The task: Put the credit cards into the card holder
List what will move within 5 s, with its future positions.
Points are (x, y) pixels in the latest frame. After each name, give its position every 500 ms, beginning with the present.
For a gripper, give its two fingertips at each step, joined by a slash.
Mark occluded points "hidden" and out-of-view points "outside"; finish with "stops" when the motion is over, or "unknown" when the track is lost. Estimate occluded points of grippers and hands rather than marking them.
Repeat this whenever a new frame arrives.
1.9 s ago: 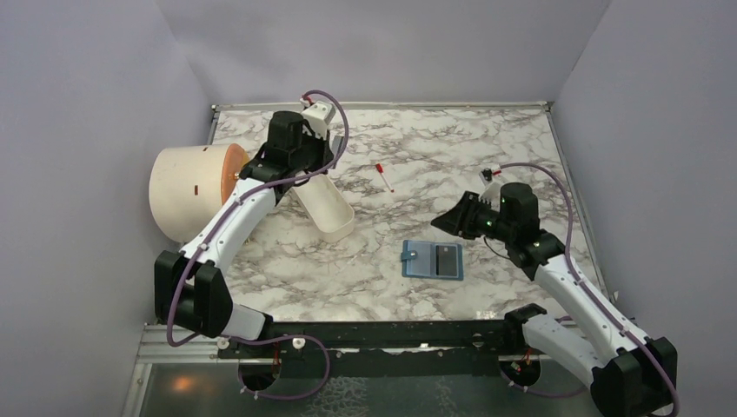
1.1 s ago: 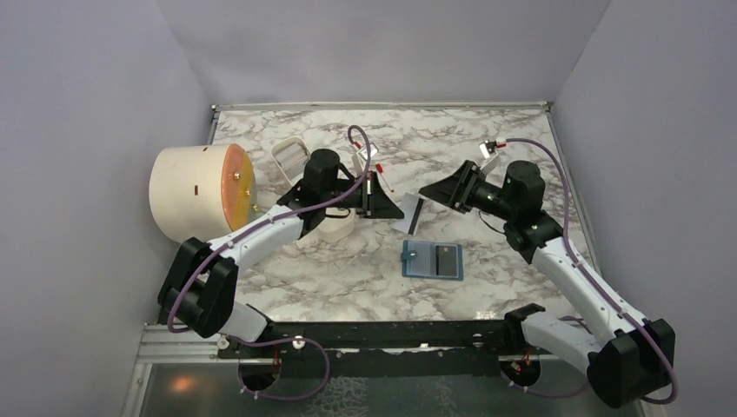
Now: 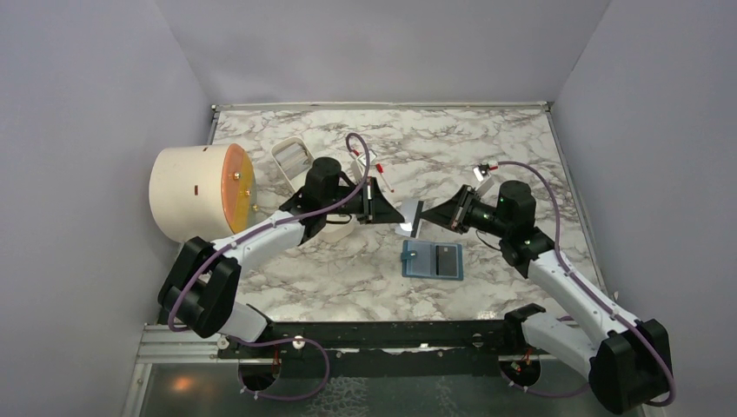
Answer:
grey card with black stripe: (410, 218) (410, 218) (415, 222) (428, 241) (435, 244) (438, 248) (437, 250) stops
robot's left gripper: (405, 219)/(405, 219) (405, 220)/(406, 220) (400, 228)/(406, 227) (401, 243)/(407, 243) (409, 258)/(411, 258) (407, 267)/(407, 267) stops
robot's right gripper: (422, 214)/(423, 214) (422, 214)/(422, 215) (426, 219)/(426, 219) (437, 235)/(438, 235) (446, 241)/(447, 241) (446, 240)/(448, 240) (445, 244)/(446, 244) stops

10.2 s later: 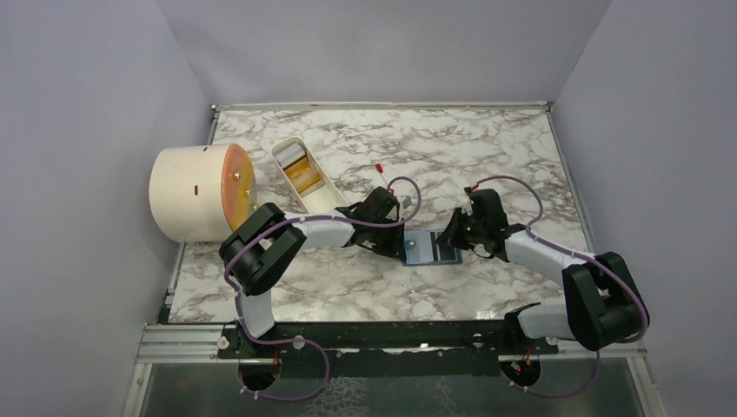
grey card with black stripe: (428, 247) (425, 247) (436, 252) (439, 253) (440, 252) (439, 251) (438, 251) (430, 250) (425, 259) (422, 265) hidden
blue card holder: (432, 248) (433, 249) (433, 251) (433, 251) (433, 251) (432, 251) (430, 251) (427, 251) (425, 260) (424, 264) (425, 267)
robot's left gripper: (406, 258)/(406, 258) (406, 258)/(406, 258) (405, 258)/(406, 258) (401, 248)/(413, 251) (405, 241)/(421, 247) (404, 241)/(415, 246) (406, 245)/(407, 245) (406, 245)/(406, 246) (410, 254)/(411, 254) (411, 258)/(411, 258) (410, 260)/(412, 260)
robot's right gripper: (437, 241)/(438, 241) (430, 242)/(432, 243) (430, 242)/(438, 245) (436, 237)/(464, 245) (438, 249)/(466, 260) (435, 248)/(461, 259) (435, 250)/(460, 261) (432, 248)/(454, 257) (421, 243)/(440, 250) (420, 245)/(430, 249) (426, 257)/(431, 259)

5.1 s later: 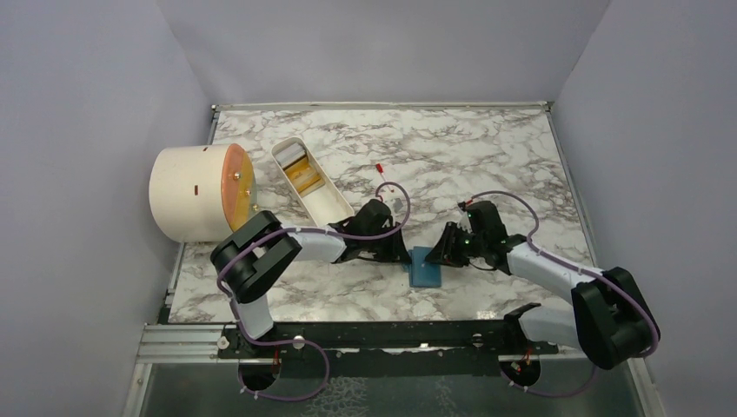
robot's left gripper: (410, 261)/(411, 261) (411, 260)/(415, 260) (416, 260)/(419, 260) (408, 240)/(411, 240) (409, 250)/(411, 250) stops
robot's right gripper: (427, 258)/(432, 260) (423, 258)/(428, 259) (421, 256)/(426, 257) (422, 255)/(427, 256) (422, 256)/(426, 256) (415, 252)/(421, 252) (411, 254)/(417, 254) (409, 257)/(418, 256) (411, 259)/(415, 258) (415, 259)/(417, 259) (418, 259)/(419, 259)

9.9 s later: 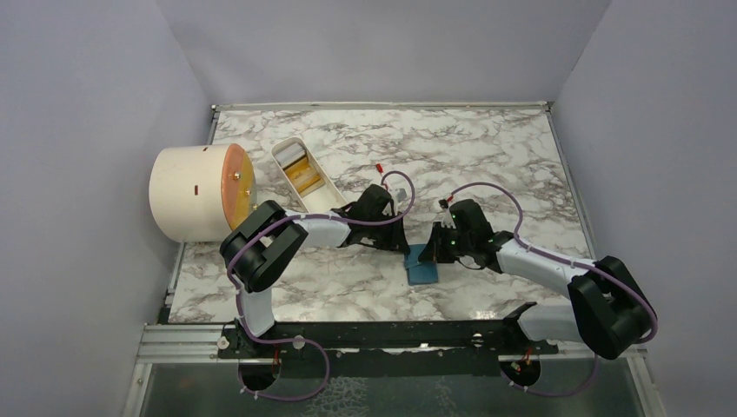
robot's left gripper: (407, 250)/(409, 250) (410, 246)/(411, 247) (416, 258)/(416, 258) (417, 264)/(417, 264) (417, 264)/(417, 264) (418, 263)/(418, 263) (417, 263)/(417, 263) (415, 263)/(415, 263) (414, 263)/(414, 263) (414, 262)/(414, 262) (402, 253)/(404, 254)

